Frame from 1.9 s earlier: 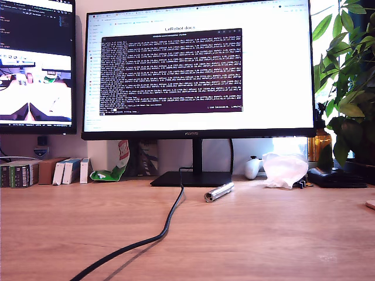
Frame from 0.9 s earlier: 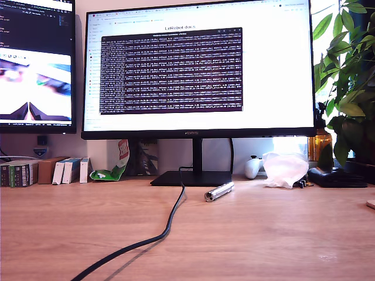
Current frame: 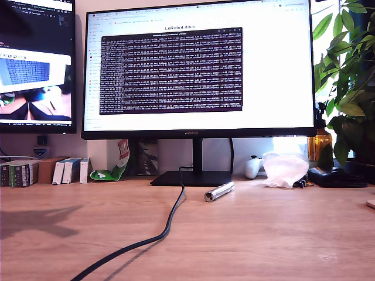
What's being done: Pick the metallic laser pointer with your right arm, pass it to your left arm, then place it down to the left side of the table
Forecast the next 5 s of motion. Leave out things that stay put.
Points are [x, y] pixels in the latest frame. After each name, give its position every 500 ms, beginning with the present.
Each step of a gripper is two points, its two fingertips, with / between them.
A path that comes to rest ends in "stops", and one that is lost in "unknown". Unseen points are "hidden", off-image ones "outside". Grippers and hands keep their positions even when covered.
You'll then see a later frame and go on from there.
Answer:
left gripper: [31, 32]/[30, 29] [36, 36]/[35, 33] [39, 38]/[38, 35] [39, 39]/[38, 36] [39, 41]/[38, 38] stops
right gripper: outside outside [234, 123]/[238, 129] [223, 159]/[232, 169] [212, 163]/[223, 175] [204, 159]/[214, 172] [208, 167]/[219, 181] [212, 176]/[223, 190] [210, 182]/[220, 194] [209, 187]/[217, 198] [207, 188]/[214, 197]

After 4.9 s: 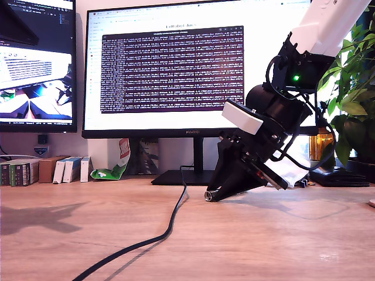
metallic laser pointer: [224, 191] [222, 178] [221, 165] [167, 73] hidden hidden hidden hidden hidden hidden hidden
right gripper: [207, 191]/[214, 201] [204, 176]/[210, 183] [201, 160]/[205, 166] [145, 59]/[148, 62] outside outside outside outside outside outside [181, 8]/[183, 11]

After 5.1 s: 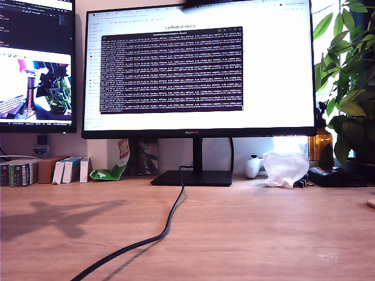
metallic laser pointer: hidden hidden hidden hidden hidden [37, 2] [38, 61] [42, 114] [42, 164] [36, 189] [40, 202]
left gripper: outside outside outside outside outside outside [51, 102]/[43, 101] [48, 135]/[38, 134] [41, 180]/[29, 179] [35, 203]/[21, 201] [33, 206]/[14, 205]
right gripper: [181, 8]/[183, 11] [245, 36]/[247, 37] [280, 47]/[283, 48] outside outside outside outside outside outside outside outside

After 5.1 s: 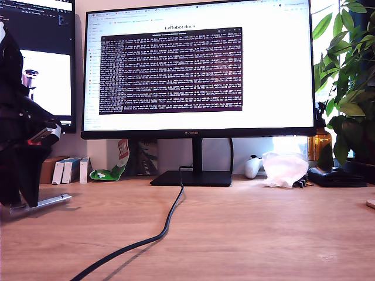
metallic laser pointer: [41, 204] [48, 208] [49, 209] stops
left gripper: [33, 206]/[13, 204] [26, 185]/[12, 186] outside outside outside outside outside outside outside outside outside

